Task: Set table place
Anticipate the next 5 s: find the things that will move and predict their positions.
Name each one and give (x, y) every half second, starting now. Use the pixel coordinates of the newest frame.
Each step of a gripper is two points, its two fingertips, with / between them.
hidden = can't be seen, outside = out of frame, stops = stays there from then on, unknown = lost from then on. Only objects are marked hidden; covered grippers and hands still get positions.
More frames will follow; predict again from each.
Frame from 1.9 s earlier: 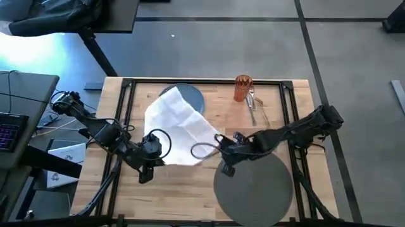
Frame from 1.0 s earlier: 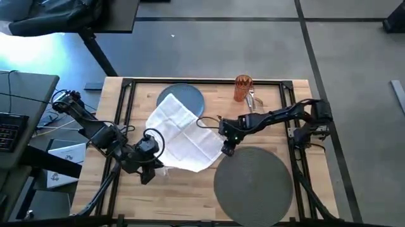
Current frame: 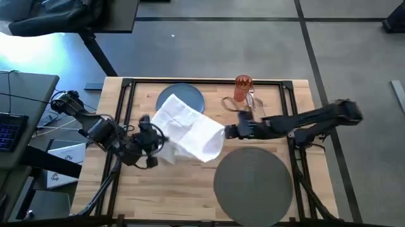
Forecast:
white cloth napkin: (185, 131) (202, 128) (202, 122) (202, 117) (202, 137) (201, 151) (201, 154) (201, 154) (201, 154) (194, 158) (194, 158)
left gripper: (155, 144)/(156, 141) (156, 104)/(157, 102) (156, 115)/(157, 113) (156, 126)/(157, 124) (156, 159)/(156, 156) (155, 179)/(156, 177) (154, 191)/(155, 189) (154, 183)/(158, 176) (158, 191)/(161, 190) (148, 195)/(152, 193) (150, 183)/(160, 178)
right gripper: (225, 132)/(225, 130) (249, 102)/(250, 99) (249, 115)/(249, 113) (248, 129)/(248, 127) (243, 164)/(243, 161) (245, 184)/(245, 181) (248, 192)/(248, 190) (243, 174)/(245, 163) (236, 160)/(240, 152) (238, 158)/(242, 149) (235, 135)/(239, 128)

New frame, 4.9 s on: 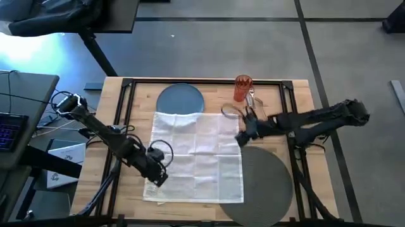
white cloth napkin: (194, 158) (194, 158) (194, 158) (194, 159) (193, 162) (193, 162) (192, 162) (192, 156) (193, 168) (193, 174) (192, 175)
blue plate: (180, 105) (180, 105) (180, 105) (180, 105) (180, 106) (181, 108) (185, 117) (186, 120) stops
left gripper: (149, 186)/(159, 182) (154, 169)/(163, 161) (155, 160)/(164, 150) (156, 145)/(164, 134) (156, 125)/(162, 116) (157, 120)/(160, 116) (157, 116)/(159, 114) (156, 109)/(158, 107) (151, 138)/(152, 136) (147, 166)/(148, 163) (145, 183)/(146, 181)
right gripper: (236, 139)/(240, 131) (233, 122)/(236, 114) (232, 123)/(234, 118) (232, 129)/(233, 127) (232, 140)/(233, 137) (231, 140)/(232, 137) (231, 139)/(232, 137) (231, 138)/(232, 135) (238, 160)/(238, 157) (239, 177)/(239, 174) (237, 185)/(237, 182)

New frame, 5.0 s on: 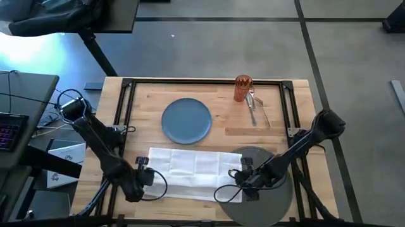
left gripper: (145, 183)/(146, 181) (143, 195)/(144, 192) (144, 193)/(148, 183) (149, 178)/(157, 169) (151, 167)/(162, 161) (151, 160)/(164, 158) (152, 156)/(163, 157) (152, 155)/(157, 154) (151, 156)/(154, 155) stops
right gripper: (237, 185)/(237, 182) (240, 193)/(240, 190) (239, 192)/(239, 182) (232, 174)/(234, 164) (229, 163)/(232, 155) (230, 160)/(234, 153) (233, 158)/(235, 154) (234, 158)/(235, 155) (234, 158)/(235, 156) (234, 159)/(234, 157) (234, 154)/(235, 151)

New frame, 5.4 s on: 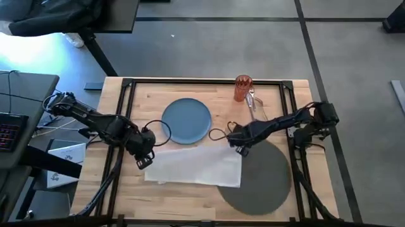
white cloth napkin: (195, 166) (194, 167) (193, 163) (194, 143) (196, 139) (194, 142) (191, 156) (190, 157) (191, 158) stops
left gripper: (150, 157)/(153, 155) (148, 160)/(151, 158) (149, 162)/(151, 160) (154, 158)/(157, 156) (159, 159)/(161, 157) (162, 167)/(164, 165) (155, 191)/(159, 185) (150, 204)/(156, 191) (154, 203)/(160, 191) (159, 201)/(163, 191) (161, 198)/(165, 190)
right gripper: (235, 147)/(235, 144) (231, 146)/(231, 143) (224, 135)/(225, 132) (211, 108)/(212, 105) (202, 103)/(206, 97) (194, 153)/(196, 143) (201, 202)/(204, 192) (190, 204)/(195, 194) stops

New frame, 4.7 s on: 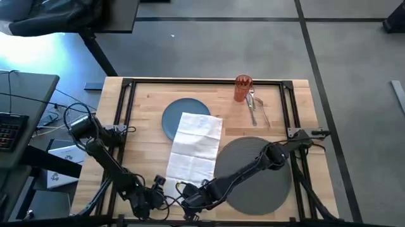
white cloth napkin: (193, 159) (192, 159) (192, 159) (188, 166) (184, 175) (184, 172) (187, 168) stops
left gripper: (161, 201)/(165, 190) (161, 196)/(164, 190) (161, 192)/(163, 189) (156, 197)/(158, 194) (149, 203)/(151, 200) (159, 172)/(160, 170) (171, 144)/(173, 142) (172, 147)/(174, 142) (172, 149)/(175, 142) (173, 151)/(176, 143) (168, 172)/(173, 160)
right gripper: (187, 203)/(193, 192) (189, 203)/(193, 195) (191, 202)/(192, 199) (188, 207)/(189, 204) (184, 213)/(185, 210) (189, 182)/(190, 178) (194, 156)/(196, 153) (197, 161)/(199, 155) (200, 166)/(203, 157) (203, 170)/(207, 158) (204, 183)/(207, 170)

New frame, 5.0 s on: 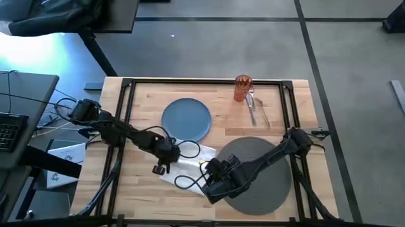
white cloth napkin: (187, 168) (184, 172) (183, 172) (181, 168) (176, 159) (173, 166) (169, 171) (165, 169) (162, 167) (162, 167) (147, 164)
left gripper: (168, 172)/(173, 160) (165, 173)/(167, 167) (163, 173)/(165, 170) (162, 167)/(164, 163) (158, 158)/(160, 155) (152, 175)/(154, 171) (148, 182)/(150, 173) (152, 176)/(156, 167) (156, 170)/(161, 161) (161, 160)/(166, 154) (149, 160)/(154, 154)
right gripper: (204, 183)/(207, 170) (204, 183)/(205, 170) (203, 176)/(204, 166) (199, 165)/(199, 162) (193, 159)/(193, 154) (198, 171)/(198, 162) (204, 175)/(206, 161) (212, 172)/(216, 159) (220, 170)/(225, 156) (220, 168)/(225, 154) (222, 172)/(227, 158)

